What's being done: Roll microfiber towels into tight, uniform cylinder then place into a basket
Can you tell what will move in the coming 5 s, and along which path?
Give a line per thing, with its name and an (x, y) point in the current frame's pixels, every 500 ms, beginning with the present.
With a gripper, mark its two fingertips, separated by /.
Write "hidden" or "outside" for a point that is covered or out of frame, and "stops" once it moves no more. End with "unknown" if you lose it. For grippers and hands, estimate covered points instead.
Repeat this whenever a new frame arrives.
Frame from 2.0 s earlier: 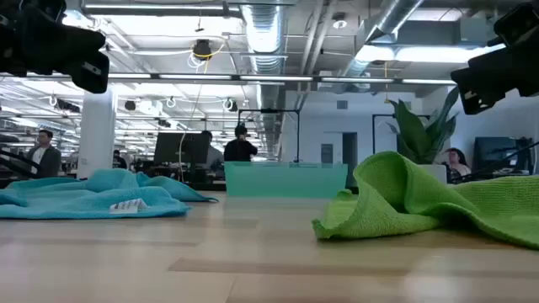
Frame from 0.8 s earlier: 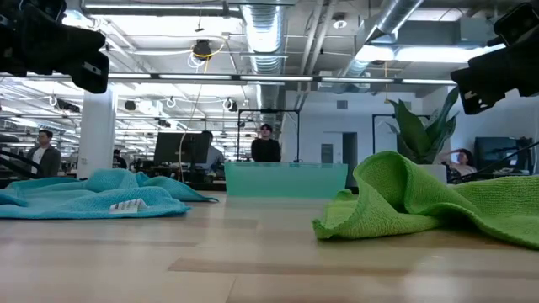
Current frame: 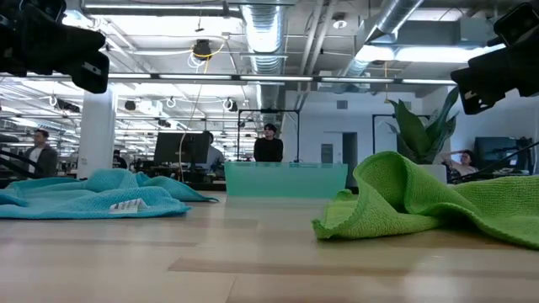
robot's right gripper: (471, 65)/(451, 78) (471, 65)/(451, 78) (471, 65)/(451, 78) (471, 65)/(451, 78) (471, 65)/(451, 78) (468, 34)/(449, 53) (436, 25)/(426, 42) (416, 27)/(410, 40) outside (424, 25)/(423, 31) outside

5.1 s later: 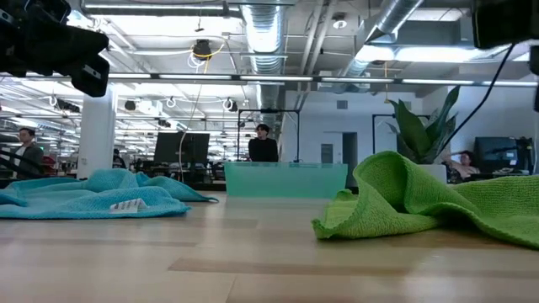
green microfiber towel: (442, 204) (442, 204) (442, 204) (431, 207) (387, 219) stops
robot's right gripper: outside outside (398, 173)/(399, 173) (358, 209)/(359, 209) (292, 186)/(293, 186) (293, 103)/(294, 104) (389, 60)/(388, 61) outside outside outside outside

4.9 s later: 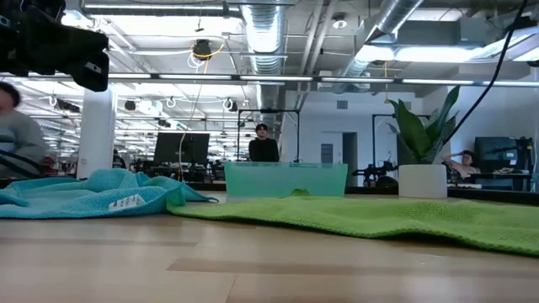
robot's left gripper: (104, 41)/(104, 41) (104, 41)/(104, 41) (104, 41)/(104, 41) (104, 41)/(104, 41) (110, 43)/(97, 36) (117, 23)/(106, 17) (152, 47)/(144, 44) (193, 104)/(183, 106) (209, 157)/(194, 161) (213, 211)/(197, 219) (221, 216)/(214, 220)

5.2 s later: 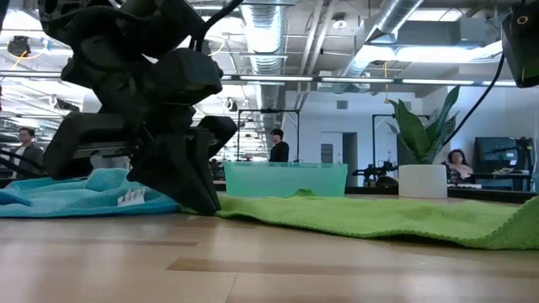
green microfiber towel: (391, 218) (394, 222) (387, 192) (371, 130) (371, 163) (367, 174) (363, 182) stops
blue microfiber towel: (96, 195) (93, 195) (99, 177) (94, 153) (101, 161) (93, 174) (80, 188) stops
robot's left gripper: (213, 221)/(212, 221) (198, 204)/(198, 204) (186, 126)/(186, 126) (179, 65)/(179, 65) (192, 88)/(192, 88) (120, 113)/(120, 113) (126, 112)/(117, 112) (112, 109)/(87, 106) (96, 156)/(67, 159) (104, 167)/(79, 173) (98, 158)/(97, 158)

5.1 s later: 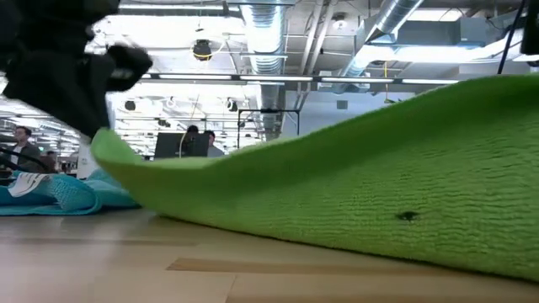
green microfiber towel: (362, 181) (366, 159) (370, 178) (371, 189) (368, 193) (371, 200) (381, 207) (389, 211) stops
robot's left gripper: (110, 138)/(110, 138) (159, 90)/(159, 90) (204, 124)/(204, 124) (220, 139)/(220, 139) (220, 140)/(220, 140) (220, 139)/(215, 145) (200, 150)/(194, 155) (196, 151)/(189, 156) (186, 157)/(178, 161) (228, 154)/(223, 158) (229, 204)/(223, 209)

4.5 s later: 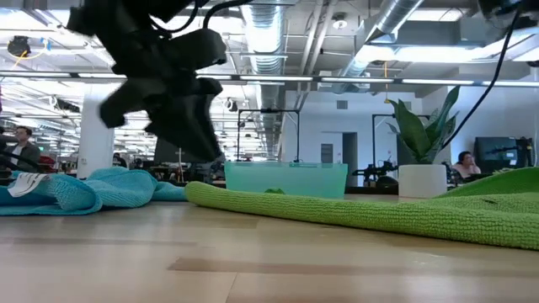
robot's left gripper: (224, 155)/(218, 159) (228, 201)/(222, 206) (230, 197)/(226, 203) (239, 171)/(236, 176) (191, 109)/(186, 110) (205, 102)/(201, 99) (221, 156)/(222, 152) (256, 161)/(261, 157) (254, 187)/(257, 187) (255, 190)/(254, 191) (257, 200)/(257, 201)
robot's right gripper: outside outside outside outside (531, 105)/(534, 105) (403, 66)/(407, 65) (410, 73)/(414, 72) (408, 66)/(413, 66) (406, 67)/(411, 66) stops

